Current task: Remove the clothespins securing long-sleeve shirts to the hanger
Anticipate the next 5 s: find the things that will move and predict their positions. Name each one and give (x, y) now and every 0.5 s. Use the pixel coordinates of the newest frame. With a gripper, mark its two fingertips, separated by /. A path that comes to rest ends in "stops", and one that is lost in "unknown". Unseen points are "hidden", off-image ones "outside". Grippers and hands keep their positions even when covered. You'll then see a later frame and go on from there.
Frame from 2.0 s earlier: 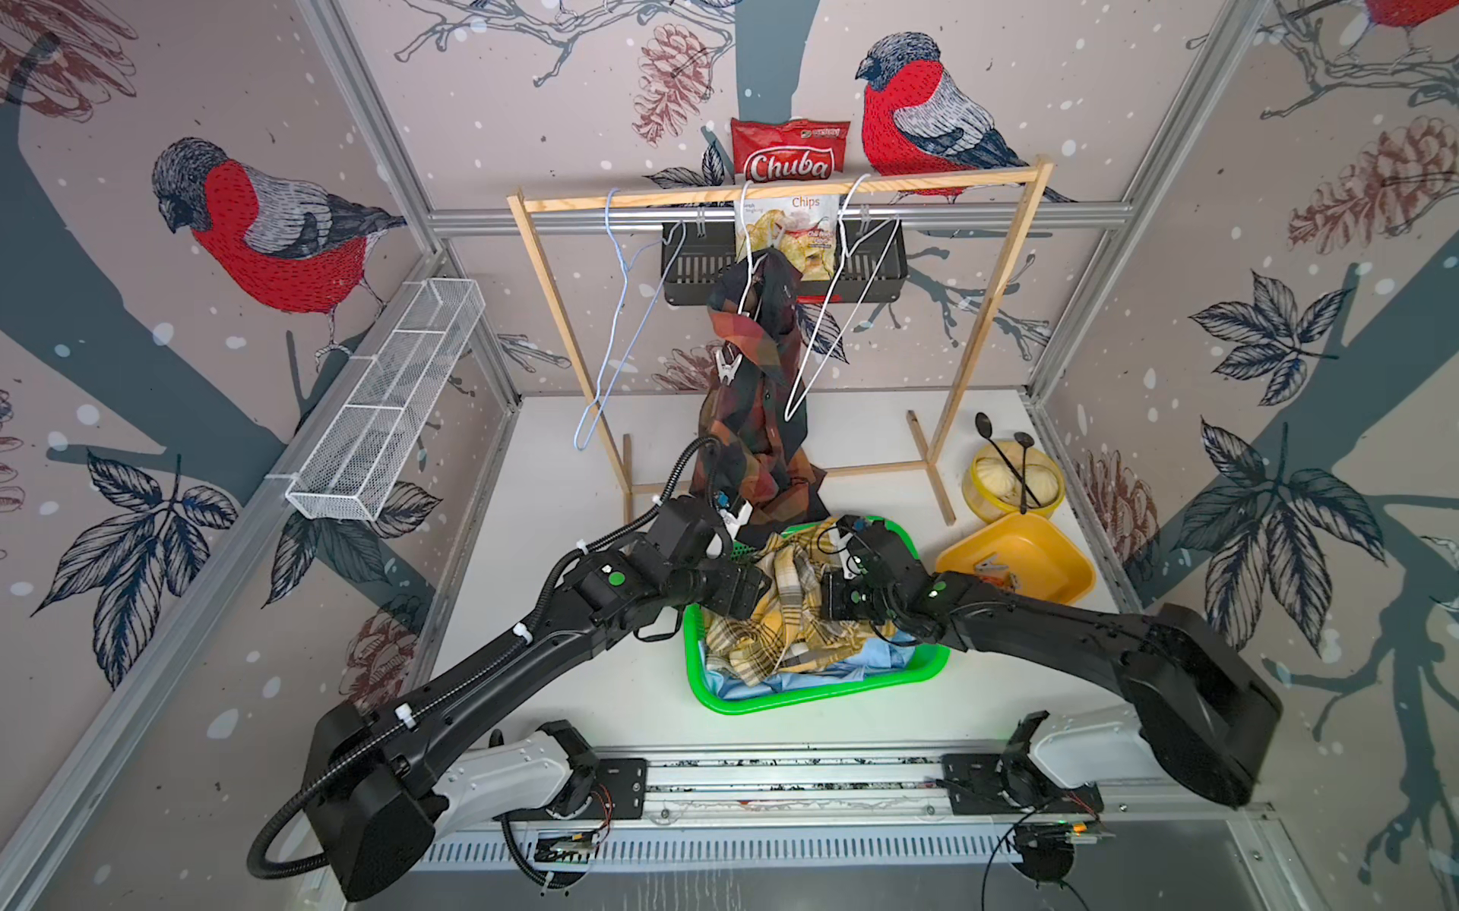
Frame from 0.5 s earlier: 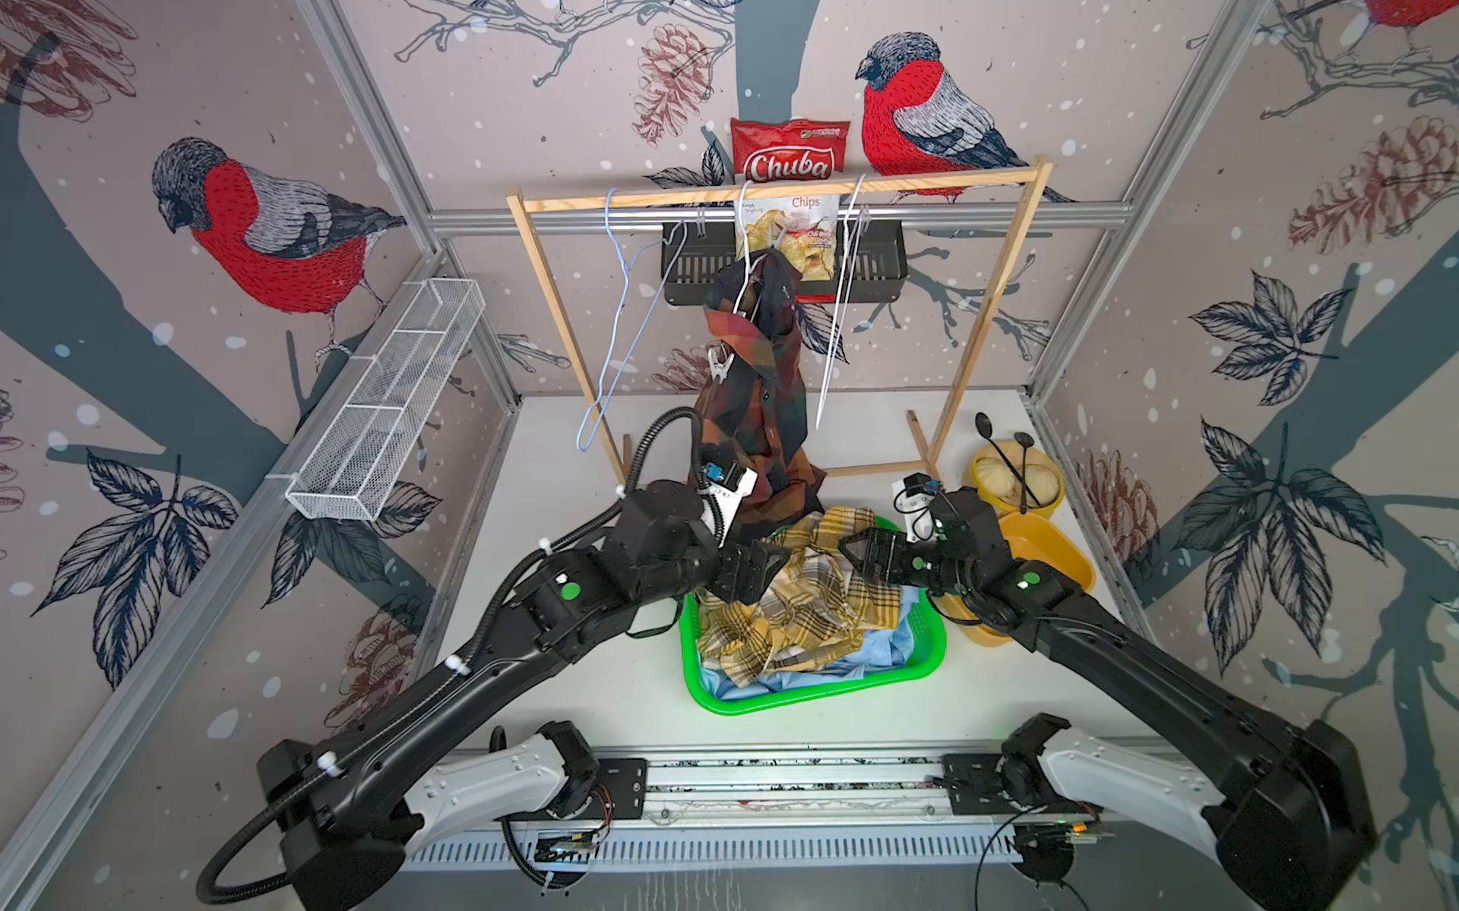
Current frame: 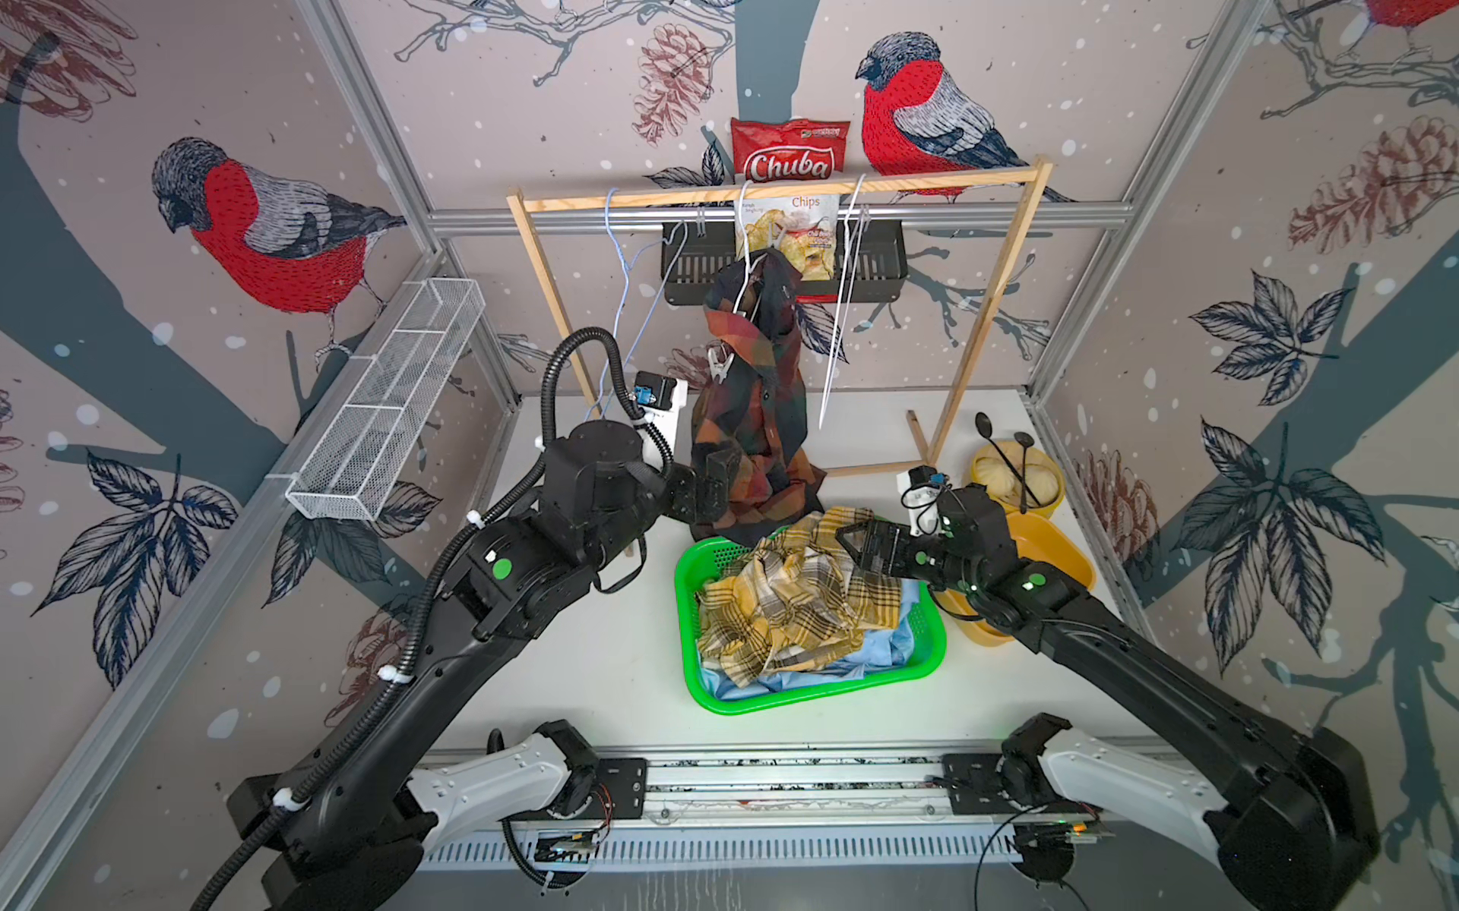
dark multicolour plaid shirt: (755, 399) (752, 399) (752, 396) (741, 388) (729, 380) (731, 402) (727, 410) (710, 378) (684, 353) (718, 387) (775, 483)
white wire hanger: (743, 292) (739, 292) (732, 269) (719, 258) (707, 248) (730, 280) (712, 299) (668, 265) (609, 257) (627, 296) (718, 399)
white clothespin: (718, 364) (707, 364) (695, 342) (677, 339) (658, 335) (674, 361) (645, 389) (590, 386) (497, 424) (470, 483) (597, 515)
white clothespin: hidden hidden hidden hidden hidden hidden hidden (767, 207) (750, 148) (846, 164) (869, 326)
robot's left gripper: (668, 433)/(736, 452) (686, 398)/(727, 408) (705, 378)/(708, 379) (693, 344)/(696, 344) (673, 365)/(676, 365) (694, 391)/(696, 392) (663, 436)/(666, 437) (628, 419)/(630, 420) (569, 452)/(572, 454) (559, 510)/(561, 513) (643, 547)/(645, 549)
robot's right gripper: (838, 534)/(879, 540) (839, 534)/(880, 540) (839, 535)/(879, 540) (833, 523)/(878, 526) (816, 519)/(868, 513) (775, 524)/(829, 513) (692, 583)/(745, 550) (618, 558)/(674, 523) (665, 441)/(738, 427) (743, 430)/(826, 432) (752, 518)/(826, 523)

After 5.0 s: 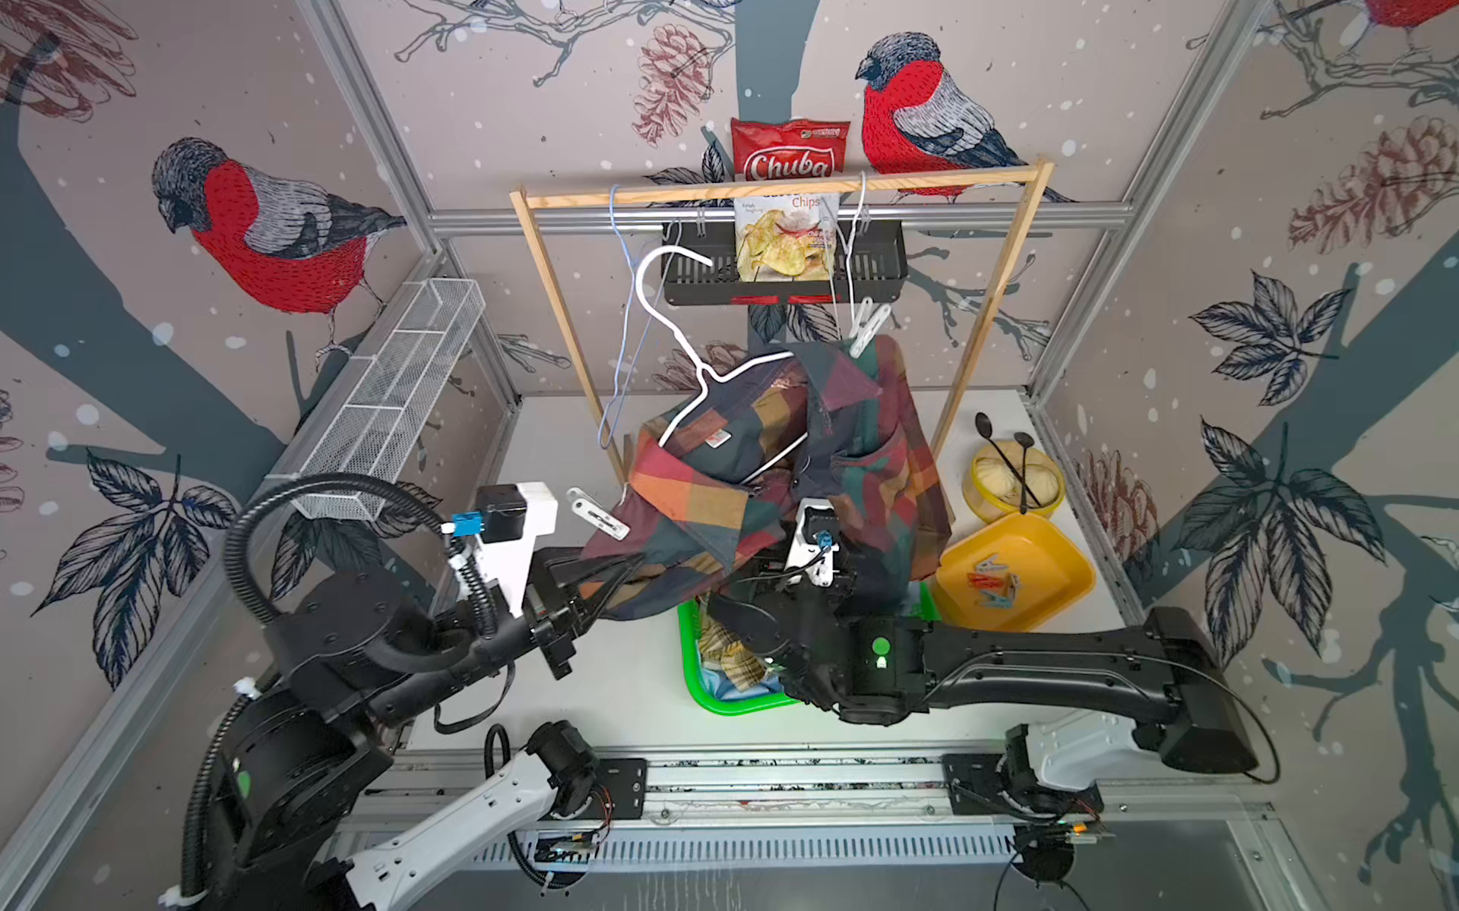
dark multicolour plaid shirt: (775, 483) (783, 513) (786, 521) (787, 524) (780, 527) (763, 532) (774, 548) (801, 563) (815, 565) stops
white wire hanger: (718, 399) (731, 425) (731, 426) (734, 426) (736, 428) (734, 431) (760, 461) (798, 492) (817, 492) (849, 523) (881, 556)
white clothespin: (597, 515) (635, 519) (643, 516) (648, 516) (651, 520) (641, 526) (670, 540) (716, 551) (744, 544) hidden hidden
white clothespin: (869, 326) (834, 369) (818, 372) (821, 373) (828, 377) (830, 378) (849, 418) (874, 465) (885, 474) (905, 487) (923, 499)
robot's left gripper: (643, 547)/(645, 549) (665, 555)/(667, 557) (667, 541)/(669, 542) (669, 545)/(671, 547) (672, 548)/(674, 549) (662, 549)/(665, 551) (681, 574)/(683, 575) (735, 593)/(737, 595) (758, 579)/(759, 580) (788, 588)/(789, 590) (803, 613)/(804, 616)
robot's right gripper: (752, 518)/(826, 523) (745, 600)/(805, 585) (862, 544)/(910, 548) (943, 523)/(982, 558) (885, 530)/(901, 542) (858, 538)/(860, 538) (824, 598)/(826, 599) (853, 561)/(883, 576) (927, 515)/(956, 539) (953, 483)/(978, 516) (939, 491)/(959, 521)

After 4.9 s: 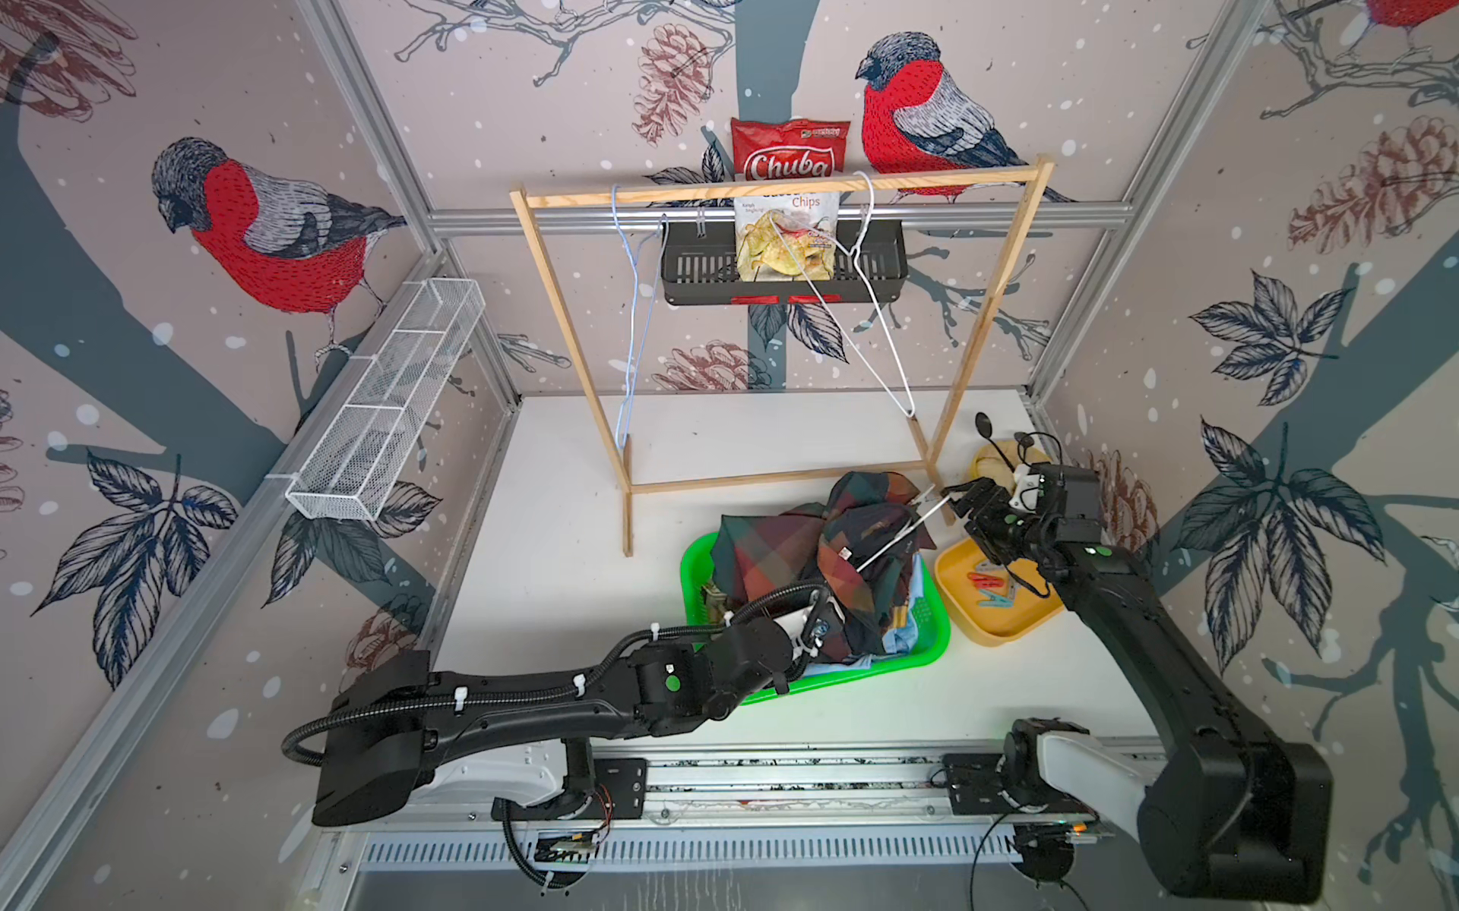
dark multicolour plaid shirt: (816, 565) (822, 565) (826, 563) (828, 563) (829, 563) (830, 563) (845, 559) (850, 558) (849, 563) (846, 572) (841, 577)
white wire hanger: (878, 553) (892, 564) (895, 569) (896, 572) (897, 572) (898, 570) (917, 564) (933, 569) (937, 573) (933, 575) (920, 565)
white clothespin: (923, 499) (923, 501) (923, 501) (923, 501) (936, 497) hidden (992, 576) hidden hidden hidden hidden
robot's left gripper: (800, 612)/(801, 614) (808, 621)/(808, 623) (811, 627)/(812, 629) (812, 629)/(813, 631) (812, 628)/(813, 630) (813, 629)/(815, 631) (839, 618)/(840, 620) (844, 616)/(861, 656) (858, 604)/(885, 665) (880, 537)/(914, 577) (899, 548)/(901, 551)
robot's right gripper: (943, 492)/(965, 523) (928, 488)/(946, 514) (922, 490)/(932, 509) (922, 491)/(926, 498) (929, 492)/(933, 500) (980, 494)/(984, 503) (993, 541)/(1004, 564) (973, 523)/(998, 558) (958, 522)/(985, 556) (955, 533)/(983, 566) (938, 527)/(967, 558)

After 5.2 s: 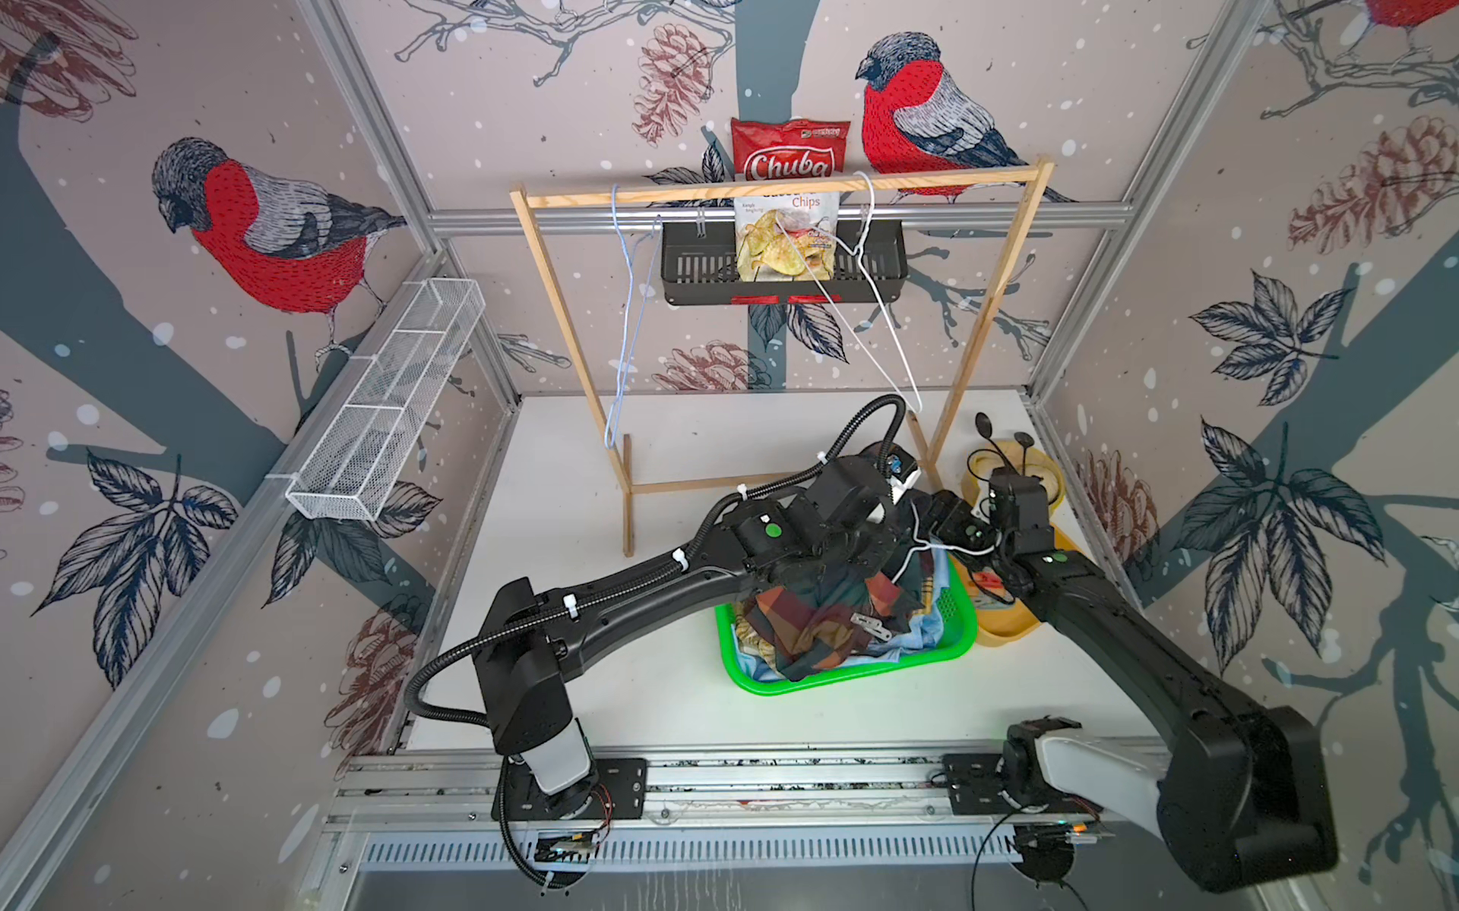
robot's left gripper: (889, 523)/(892, 525) (871, 506)/(874, 508) (860, 517)/(862, 519) (873, 526)/(875, 527) (878, 538)/(880, 540) (880, 539)/(882, 540) (878, 542)/(881, 543) (878, 543)/(880, 545) (865, 535)/(866, 536) (856, 528)/(858, 529) (852, 525)/(854, 526)
robot's right gripper: (913, 504)/(943, 531) (911, 471)/(944, 505) (990, 507)/(1031, 551) (992, 505)/(1023, 542) (934, 574)/(960, 605) (867, 629)/(893, 649) (873, 618)/(889, 633) (879, 627)/(886, 633) (894, 626)/(901, 632) (982, 589)/(991, 597) (1035, 583)/(1043, 593)

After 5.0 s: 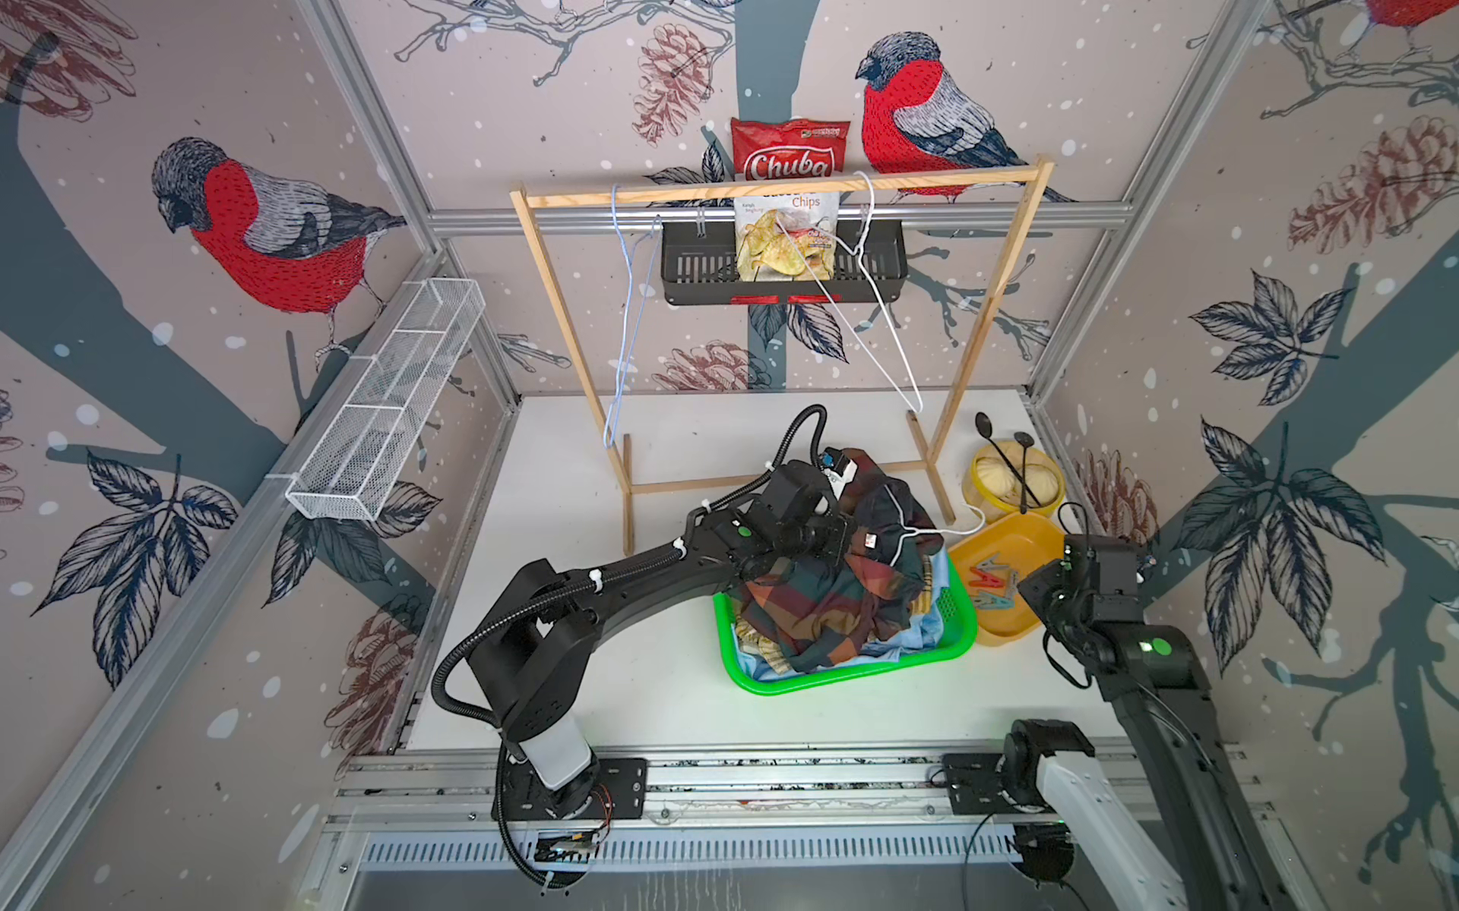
white wire hanger: (898, 537) (898, 538) (890, 531) (879, 520) (878, 518) (874, 509) (871, 500) (874, 498) (884, 494) (908, 490) (922, 494)
robot's left gripper: (852, 525)/(855, 526) (852, 523)/(854, 524) (844, 510)/(846, 511) (815, 513)/(817, 514) (809, 518)/(811, 519) (807, 520)/(810, 520) (762, 520)/(799, 549) (775, 599)/(810, 660) (790, 624)/(793, 628) (726, 593)/(729, 594) (730, 601)/(733, 602)
robot's right gripper: (1037, 582)/(1045, 592) (1009, 564)/(1029, 592) (972, 540)/(997, 562) (905, 539)/(929, 544) (890, 498)/(915, 505) (889, 482)/(891, 482) (885, 462)/(888, 463) (885, 457)/(888, 458) (900, 453)/(903, 455) (948, 445)/(950, 447) (977, 457)/(979, 459)

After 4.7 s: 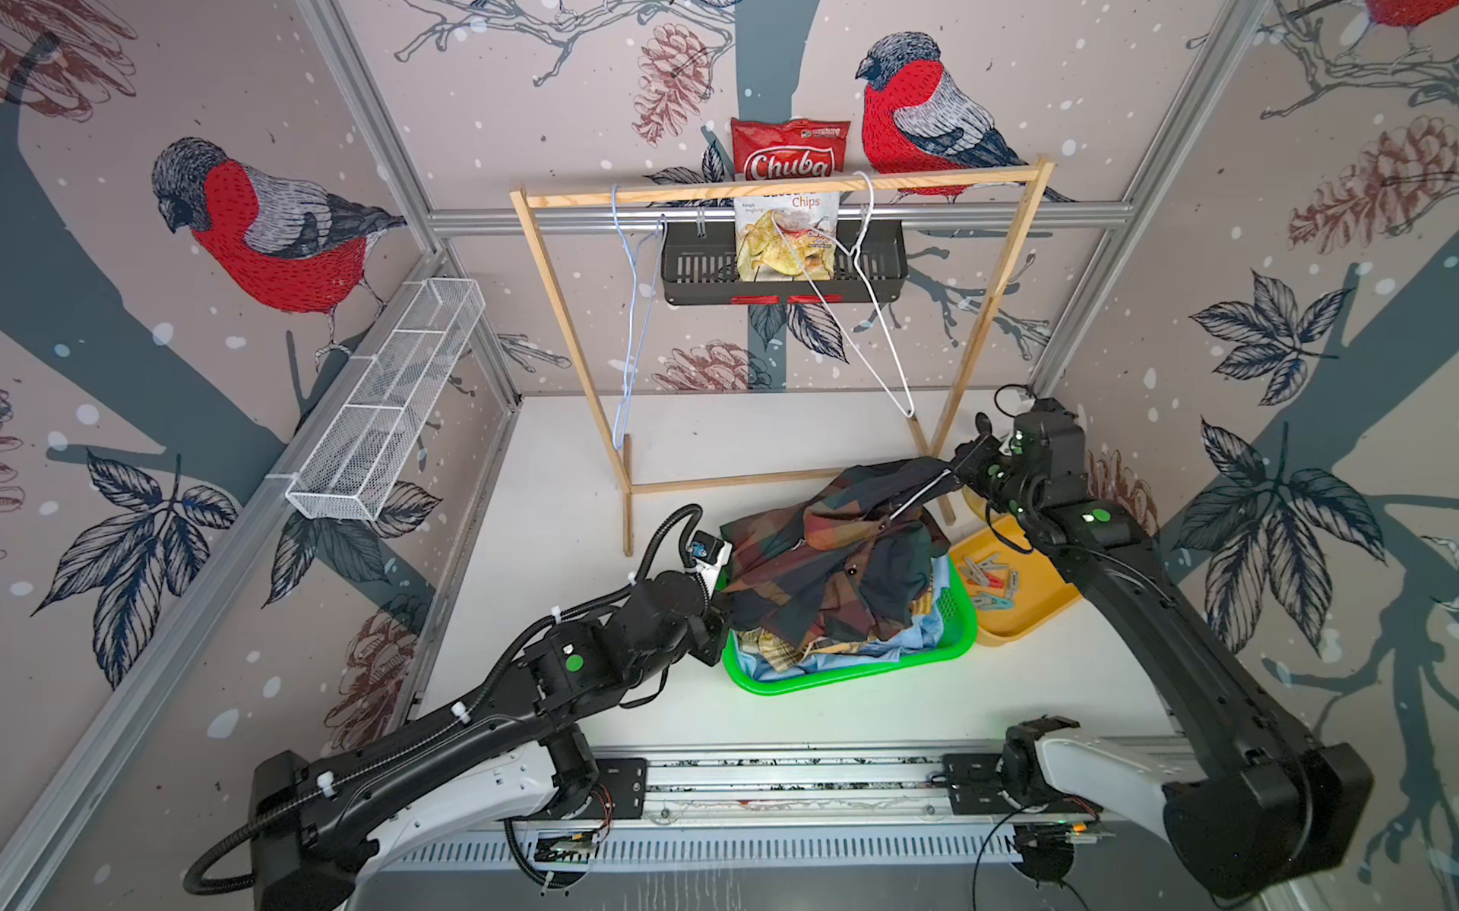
white wire hanger: (916, 490) (924, 496) (932, 503) (925, 503) (922, 504) (923, 506) (924, 507) (923, 508) (920, 509) (925, 524) (921, 528)
robot's left gripper: (728, 597)/(731, 599) (732, 599)/(735, 599) (737, 581)/(740, 582) (790, 561)/(826, 600) (829, 584)/(830, 585) (859, 628)/(860, 629) (819, 621)/(835, 641) (811, 574)/(855, 633) (843, 596)/(846, 600) (830, 626)/(832, 628) (809, 598)/(821, 609)
robot's right gripper: (959, 447)/(962, 449) (979, 463)/(981, 465) (976, 472)/(978, 474) (965, 468)/(967, 470) (962, 466)/(964, 468) (956, 468)/(958, 471) stops

